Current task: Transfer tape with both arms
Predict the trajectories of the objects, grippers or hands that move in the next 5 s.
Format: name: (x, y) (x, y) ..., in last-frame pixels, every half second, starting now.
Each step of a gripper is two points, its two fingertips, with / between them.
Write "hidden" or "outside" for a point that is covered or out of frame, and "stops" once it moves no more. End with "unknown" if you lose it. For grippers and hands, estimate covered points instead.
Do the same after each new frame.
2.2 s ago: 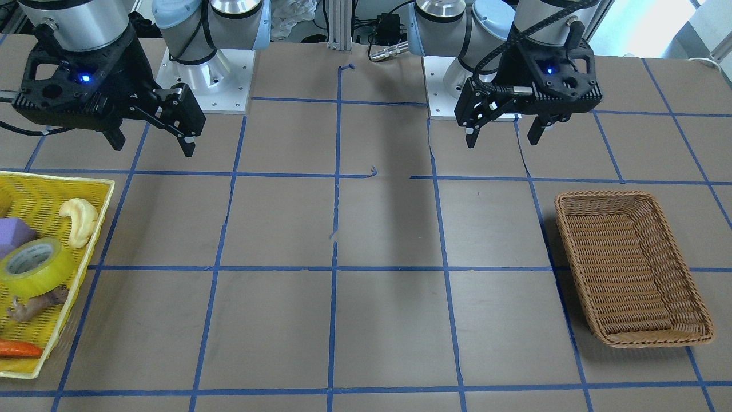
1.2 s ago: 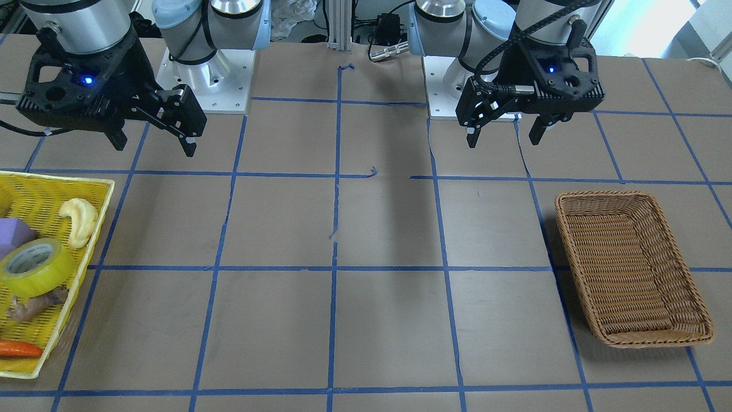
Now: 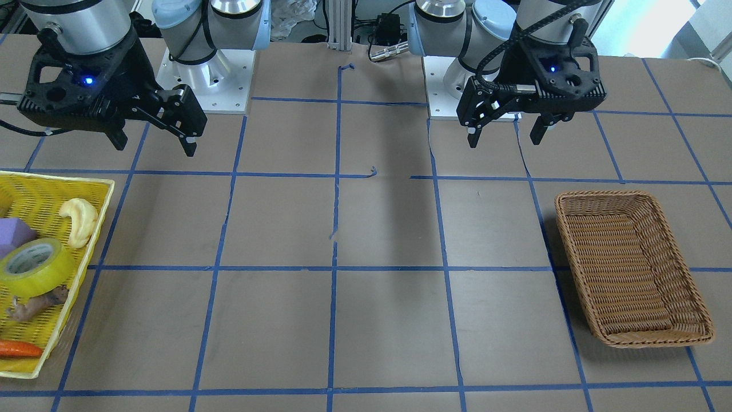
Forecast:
robot's left gripper: (530, 142)/(474, 144) (530, 142)/(473, 145) (530, 142)/(473, 145) (530, 142)/(473, 145) (531, 142)/(474, 145) (531, 142)/(474, 145) (531, 143)/(474, 146) (532, 144)/(475, 146) (548, 138)/(490, 144) (553, 133)/(494, 140) (552, 133)/(493, 140)
robot's right gripper: (189, 151)/(126, 145) (190, 151)/(127, 145) (189, 152)/(126, 146) (188, 152)/(125, 146) (181, 154)/(117, 150) (109, 171)/(41, 170) (22, 194)/outside (32, 245)/outside (61, 254)/(18, 259) (64, 258)/(34, 262) (51, 260)/(41, 262)

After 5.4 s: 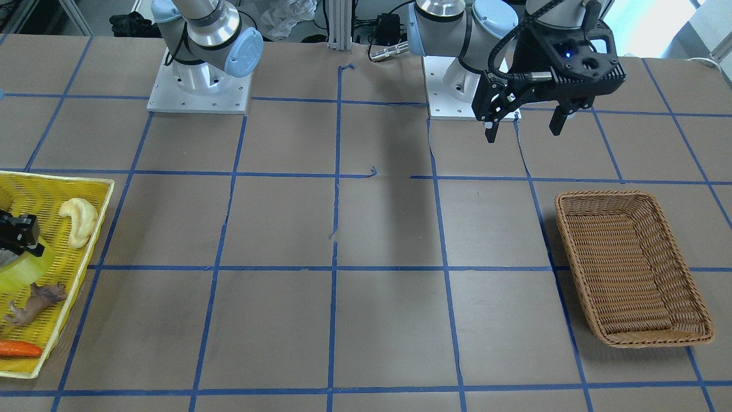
yellow tape roll: (17, 267) (116, 262) (216, 257) (287, 261) (331, 273) (340, 279) (341, 279) (340, 276) (340, 274) (340, 274) (347, 278)
robot's left gripper: (550, 133)/(492, 140) (539, 134)/(482, 139) (536, 137)/(479, 141) (536, 138)/(479, 141) (536, 140)/(479, 144) (537, 141)/(480, 146) (531, 153)/(475, 157) (482, 220)/(432, 225) (418, 268)/(372, 276) (384, 274)/(342, 281) (373, 269)/(349, 273)
robot's right gripper: (41, 251)/(30, 252) (106, 243)/(94, 243) (239, 244)/(228, 243) (329, 242)/(320, 240) (359, 262)/(349, 260) (366, 271)/(344, 267) (333, 265)/(287, 257) (221, 190)/(165, 183) (206, 143)/(146, 140) (204, 147)/(141, 147) (201, 148)/(137, 149)

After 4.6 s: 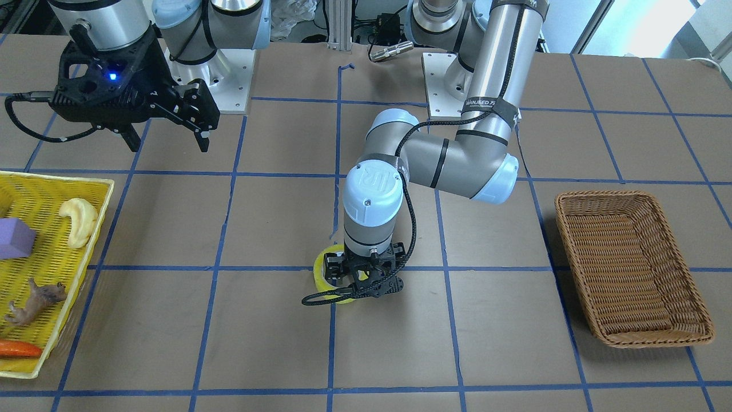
yellow tape roll: (340, 274) (348, 278) (362, 282) (462, 280) (535, 278) (599, 273) (633, 273) (631, 277) stops
robot's left gripper: (383, 272)/(341, 279) (371, 270)/(351, 272) (393, 278)/(383, 278) (499, 279)/(488, 279) (613, 278)/(601, 276) (662, 274)/(651, 271) (660, 284)/(650, 280) (670, 287)/(651, 282) (661, 276)/(613, 267) (563, 224)/(509, 224) (502, 170)/(447, 174)

